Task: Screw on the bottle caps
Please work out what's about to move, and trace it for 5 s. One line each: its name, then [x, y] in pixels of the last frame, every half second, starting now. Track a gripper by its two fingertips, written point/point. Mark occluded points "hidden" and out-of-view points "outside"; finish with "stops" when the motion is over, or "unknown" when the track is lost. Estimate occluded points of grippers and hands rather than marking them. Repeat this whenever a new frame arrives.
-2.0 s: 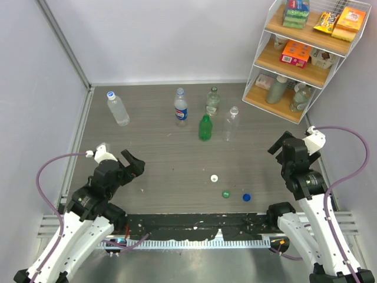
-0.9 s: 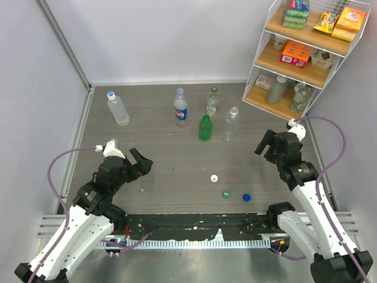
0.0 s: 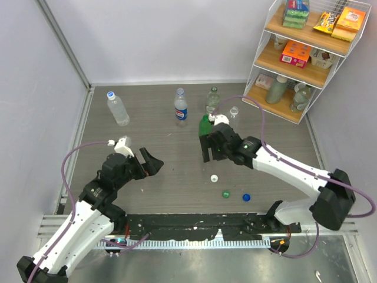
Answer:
white bottle cap: [214, 178] [214, 178] [214, 178] [214, 178] [213, 178] [204, 167] [196, 158] [194, 158] stops
robot's left gripper: [146, 166]/[162, 161] [153, 140]/[171, 140] [168, 134]/[184, 137] [170, 138]/[186, 140] [169, 141]/[185, 143] [174, 149]/[185, 147] [186, 152]/[188, 147] [192, 155]/[191, 150] [194, 157]/[192, 153] stops
robot's right gripper: [206, 154]/[224, 149] [202, 154]/[220, 149] [210, 173]/[226, 167] [216, 179]/[223, 178] [217, 178]/[217, 178] [209, 166]/[209, 166] [198, 157]/[198, 157] [194, 157]/[194, 157] [194, 154]/[194, 154] [193, 153]/[193, 153] [191, 156]/[194, 144]

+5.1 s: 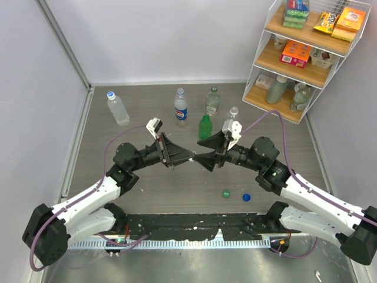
white bottle cap: [191, 157] [177, 151] hidden hidden hidden hidden [166, 130] hidden [166, 131] [176, 137] [184, 141]
clear unlabeled plastic bottle: [231, 124] [231, 124] [231, 124] [231, 124] [231, 124] [231, 124] [232, 122] [232, 123] [231, 125] [221, 139] [213, 150]
robot's left gripper: [195, 155]/[194, 153] [175, 142]/[178, 141] [166, 147]/[171, 145] [164, 144]/[169, 143] [162, 137]/[168, 137] [163, 130]/[168, 129] [162, 129]/[167, 128] [161, 129]/[166, 128] [162, 130]/[168, 129] [178, 126]/[183, 126] [183, 139]/[188, 139]
robot's right gripper: [192, 156]/[197, 142] [220, 137]/[240, 132] [232, 134]/[251, 131] [226, 128]/[243, 121] [223, 122]/[239, 115] [223, 119]/[236, 114] [222, 118]/[235, 114] [224, 123]/[235, 118] [222, 125]/[232, 118] [205, 156]/[210, 143] [204, 161]/[208, 147]

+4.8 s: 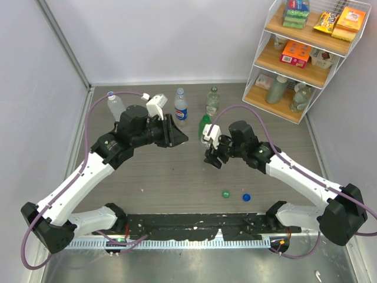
white bottle cap: [184, 141] [185, 142] [186, 143] [187, 143] [187, 144] [186, 150] hidden [182, 150] [186, 151] [188, 149] [188, 148]
clear unlabeled plastic bottle: [214, 149] [212, 152] [210, 155] [210, 156] [210, 156] [215, 161] [213, 159] [212, 161] [211, 164] stops
robot's left gripper: [182, 137]/[188, 137] [184, 139]/[189, 139] [187, 140]/[192, 140] [187, 141]/[192, 141] [187, 141]/[192, 142] [184, 148]/[189, 149] [178, 148]/[183, 149] [181, 146]/[185, 148] [185, 147]/[189, 148] [186, 145]/[190, 146] [186, 143]/[190, 145]
robot's right gripper: [205, 160]/[210, 147] [201, 166]/[204, 153] [199, 167]/[202, 153] [200, 167]/[203, 153] [200, 167]/[203, 153] [207, 170]/[210, 156] [204, 167]/[208, 153] [202, 169]/[204, 155] [200, 172]/[202, 159] stops

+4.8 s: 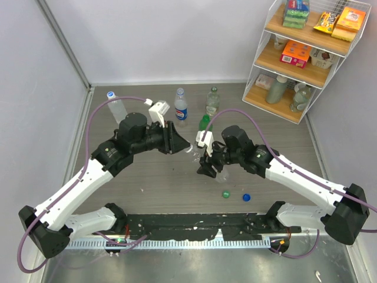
white bottle cap: [187, 146] [190, 150] [189, 153] [187, 149] [185, 148] [181, 148] [178, 145] [180, 143] [182, 145] stops
robot's left gripper: [185, 142]/[190, 144] [190, 145]/[193, 148] [194, 148]/[196, 152] [186, 144]/[190, 148] [184, 145]/[188, 147] [178, 148]/[182, 150] [174, 143]/[178, 144] [178, 142]/[183, 143] [181, 144]/[185, 146] [183, 145]/[186, 147] [186, 146]/[189, 148]
robot's right gripper: [198, 171]/[201, 159] [199, 176]/[202, 164] [198, 177]/[199, 165] [196, 173]/[198, 161] [196, 173]/[198, 160] [192, 169]/[194, 158] [195, 169]/[198, 158] [194, 174]/[196, 163] stops

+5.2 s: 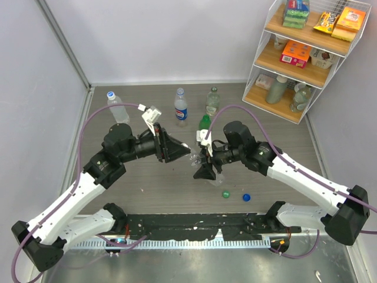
white bottle cap: [185, 147] [182, 143] [185, 130] [190, 124] [191, 123] [191, 123] [190, 124] [189, 125] [189, 126] [189, 126] [190, 129]
clear unlabeled plastic bottle: [206, 167] [202, 163] [199, 150] [203, 143] [203, 140] [203, 139] [202, 140] [202, 141] stops
robot's left gripper: [187, 146]/[191, 150] [186, 149]/[195, 158] [177, 146]/[188, 154] [168, 119]/[185, 118] [170, 123]/[187, 120] [177, 120]/[192, 117] [179, 120]/[192, 118] [181, 123]/[193, 122] [182, 124]/[193, 122] [184, 125]/[193, 124] [186, 126]/[193, 126]
robot's right gripper: [194, 176]/[195, 163] [191, 173]/[192, 160] [191, 154]/[196, 142] [193, 146]/[199, 135] [191, 141]/[199, 130] [191, 140]/[198, 129] [192, 145]/[199, 134] stops

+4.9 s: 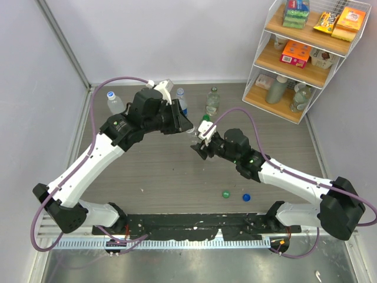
white bottle cap: [190, 127] [190, 142] [188, 146] [186, 134] [188, 125] [189, 125] [188, 125] [189, 130] [191, 144] [191, 145] [191, 137]
clear unlabeled plastic bottle: [202, 141] [204, 158] [201, 163] [198, 150] [200, 141] [202, 143] [202, 144] [203, 148] [205, 160] [205, 158] [203, 150]
robot's left gripper: [186, 126]/[193, 125] [189, 141]/[194, 143] [190, 152]/[195, 161] [185, 148]/[196, 161] [176, 127]/[194, 130] [178, 120]/[193, 118] [185, 121]/[191, 120] [189, 123]/[194, 124] [194, 139]/[196, 145] [189, 130]/[194, 147] [189, 113]/[192, 130]
robot's right gripper: [192, 145]/[199, 134] [193, 165]/[197, 153] [191, 176]/[191, 163] [186, 158]/[189, 145] [191, 148]/[196, 136] [191, 147]/[196, 136] [191, 148]/[197, 137] [193, 151]/[198, 140] [195, 168]/[196, 155] [194, 168]/[194, 154] [194, 157]/[197, 144]

